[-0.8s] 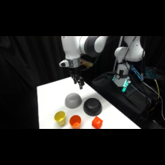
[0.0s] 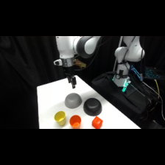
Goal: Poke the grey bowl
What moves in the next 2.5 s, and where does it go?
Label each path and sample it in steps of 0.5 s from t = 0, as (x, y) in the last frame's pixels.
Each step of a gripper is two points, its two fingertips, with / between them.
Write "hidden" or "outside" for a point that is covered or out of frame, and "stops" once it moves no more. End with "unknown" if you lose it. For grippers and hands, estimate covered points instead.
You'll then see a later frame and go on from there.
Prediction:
black robot gripper: (74, 88)/(70, 82) (67, 85)/(67, 81) (69, 89)/(68, 85) (70, 93)/(70, 89) (71, 96)/(71, 94) (72, 96)/(71, 96)

